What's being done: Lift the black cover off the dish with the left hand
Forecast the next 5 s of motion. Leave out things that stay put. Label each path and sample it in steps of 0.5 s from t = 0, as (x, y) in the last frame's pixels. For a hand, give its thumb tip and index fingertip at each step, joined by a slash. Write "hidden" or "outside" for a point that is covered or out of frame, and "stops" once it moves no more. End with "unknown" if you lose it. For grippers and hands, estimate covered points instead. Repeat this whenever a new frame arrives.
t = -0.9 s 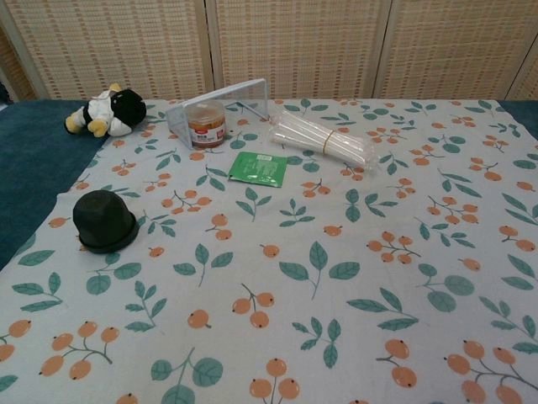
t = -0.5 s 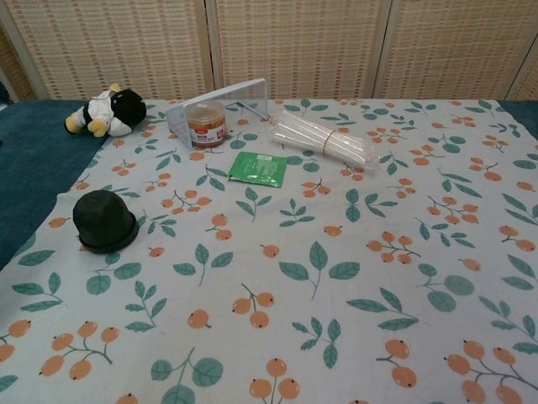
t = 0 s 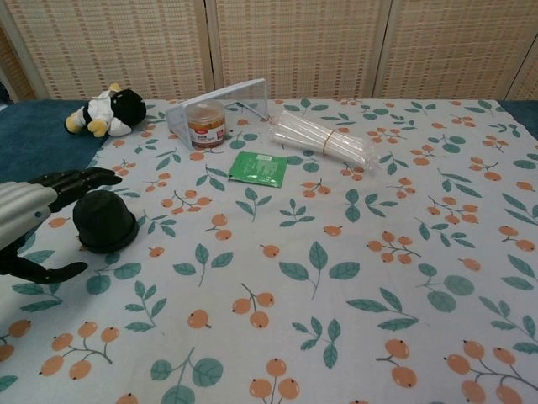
black cup-shaped cover: (103, 219) (103, 218) (101, 214) (91, 202) (84, 173) (65, 124) (63, 109) (72, 132) (93, 168) (107, 198) (114, 215)
shallow black dish: (108, 231) (108, 231) (107, 227) (98, 212) (95, 181) (68, 112) (69, 101) (84, 144) (100, 181) (113, 211) (119, 228)
left robot hand: (85, 266)/(120, 179) (112, 266)/(145, 191) (117, 253)/(142, 188) (107, 233)/(126, 182) (96, 188)/(105, 153) (57, 107)/(50, 112) (55, 92)/(46, 89) (85, 146)/(106, 111) (92, 198)/(129, 146) (100, 234)/(146, 166) (115, 247)/(155, 173)

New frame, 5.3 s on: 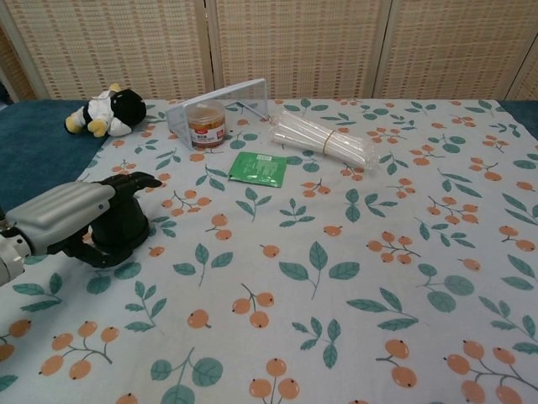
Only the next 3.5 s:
black cup-shaped cover: (117, 221) (115, 226) (115, 225) (112, 215) (98, 179) (71, 189) (75, 202) (80, 201)
left robot hand: (130, 252)/(160, 183) (114, 239)/(143, 160) (111, 244)/(144, 176) (108, 234)/(134, 191) (94, 198)/(118, 153) (71, 206)/(95, 160) (65, 215)/(96, 152) (65, 205)/(93, 135)

